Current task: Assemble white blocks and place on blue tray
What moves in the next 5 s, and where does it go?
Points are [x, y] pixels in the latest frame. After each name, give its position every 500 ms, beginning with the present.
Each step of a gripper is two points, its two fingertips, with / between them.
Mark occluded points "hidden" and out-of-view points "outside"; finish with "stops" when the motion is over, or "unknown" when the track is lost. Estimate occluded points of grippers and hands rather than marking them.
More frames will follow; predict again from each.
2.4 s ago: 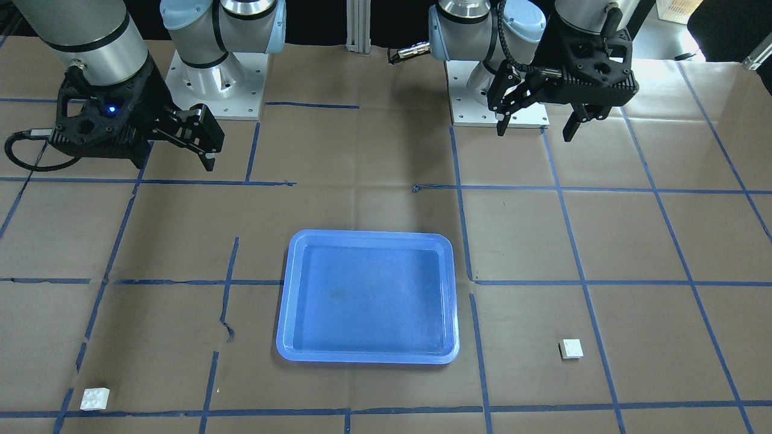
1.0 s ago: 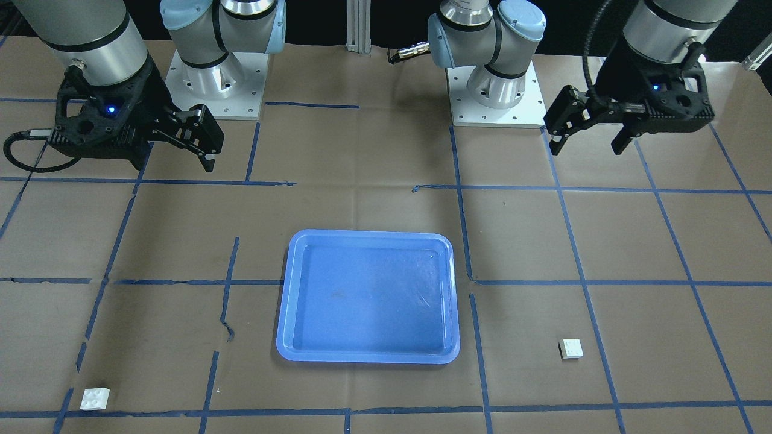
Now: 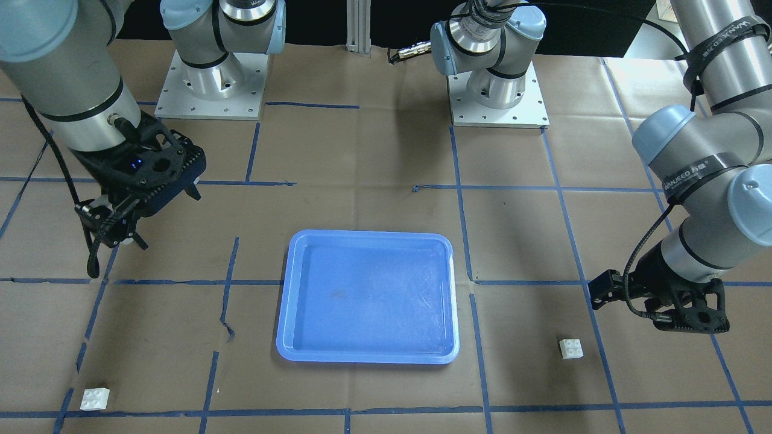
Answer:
white studded block: [571, 348] [571, 348] [571, 348] [571, 348] [556, 345] [501, 330] [446, 315] [399, 299] [384, 284] [376, 277] [375, 279]
white studded block: [94, 398] [94, 398] [94, 398] [94, 398] [94, 398] [94, 398] [94, 398] [91, 397] [77, 394] [79, 380] [97, 355]
robot's left gripper: [644, 306]/[594, 303] [624, 327]/[579, 327] [611, 341]/[568, 341] [594, 347]/[554, 345] [578, 348]/[560, 346] [553, 347]/[536, 344] [461, 326]/[445, 316] [405, 310]/[398, 294] [385, 290]/[385, 274] [378, 285]/[379, 269] [377, 290]/[377, 274]
robot's right gripper: [194, 198]/[144, 241] [121, 263]/[84, 323] [52, 323]/[26, 389] [64, 355]/[44, 415] [85, 370]/[73, 426] [94, 369]/[86, 422] [98, 372]/[91, 420] [97, 384]/[93, 412] [83, 389]/[79, 410] [72, 375]/[67, 397] [96, 344]/[91, 366]

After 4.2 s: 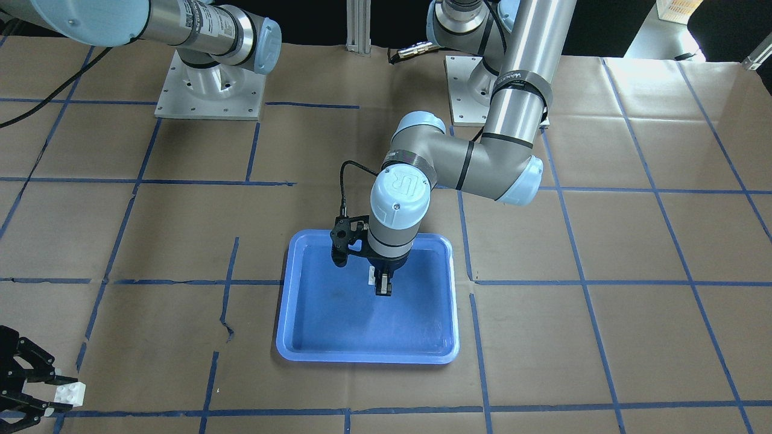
white studded block: [70, 393] [88, 368] [107, 342] [132, 320] [195, 298] [261, 277] [306, 267] [335, 266] [358, 266] [358, 270] [357, 275]
robot's left gripper: [380, 286]/[380, 270] [377, 287]/[378, 272] [378, 299]/[378, 266] [412, 288]/[407, 252] [475, 232]/[461, 194] [505, 187]/[481, 151] [533, 175]/[487, 152] [548, 154]/[493, 151] [552, 149]/[495, 151] stops
robot's right gripper: [74, 385]/[69, 407] [82, 359]/[77, 381] [109, 333]/[105, 355] [134, 311]/[130, 332] [197, 284]/[195, 304] [269, 263]/[269, 282] [319, 252]/[320, 269] [354, 246]/[354, 261] [359, 261]/[359, 276] [357, 268]/[357, 283] [358, 270]/[358, 285]

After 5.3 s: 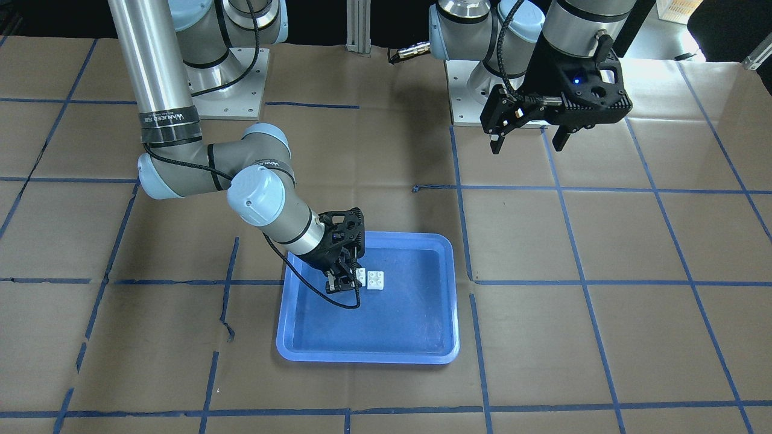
robot's right gripper: [359, 270]/[359, 284] [361, 270]/[361, 285] [361, 272]/[361, 286] [361, 273]/[361, 288] [361, 270]/[361, 290] [361, 268]/[360, 292] [362, 270]/[361, 294] [361, 267]/[358, 299] [349, 259]/[334, 301] [294, 248]/[259, 290] [229, 222]/[169, 244]

